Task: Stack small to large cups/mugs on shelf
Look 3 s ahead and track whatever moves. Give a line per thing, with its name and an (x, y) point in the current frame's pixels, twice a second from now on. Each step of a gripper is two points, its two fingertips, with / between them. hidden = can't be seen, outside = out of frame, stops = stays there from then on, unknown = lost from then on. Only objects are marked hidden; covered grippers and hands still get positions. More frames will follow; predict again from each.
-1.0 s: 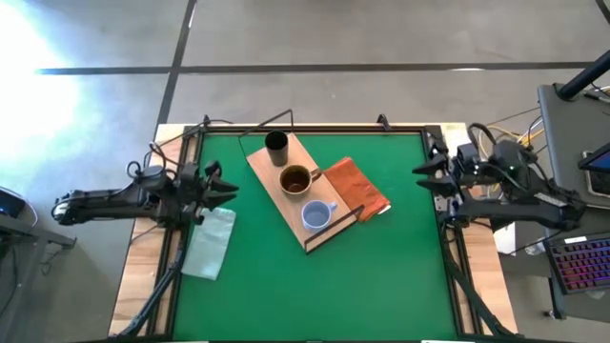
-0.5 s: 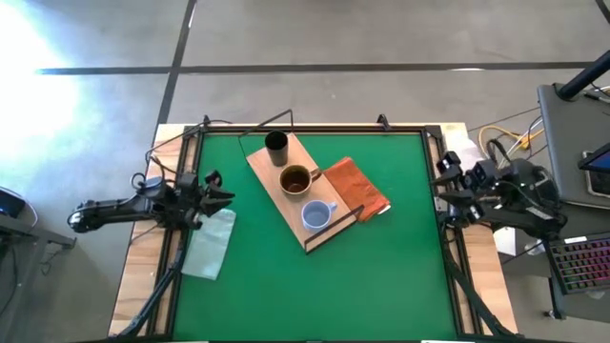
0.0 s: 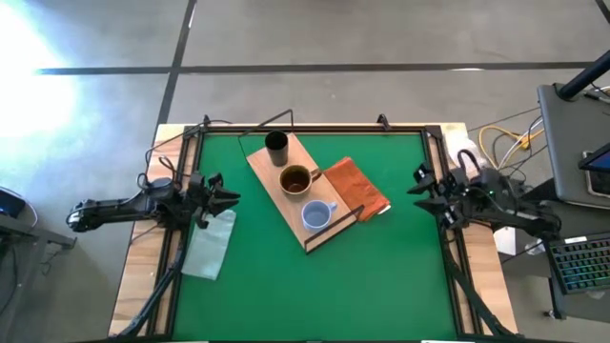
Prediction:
robot's right gripper: (415, 200)/(409, 191) (398, 206)/(393, 198) (390, 210)/(386, 203) stops

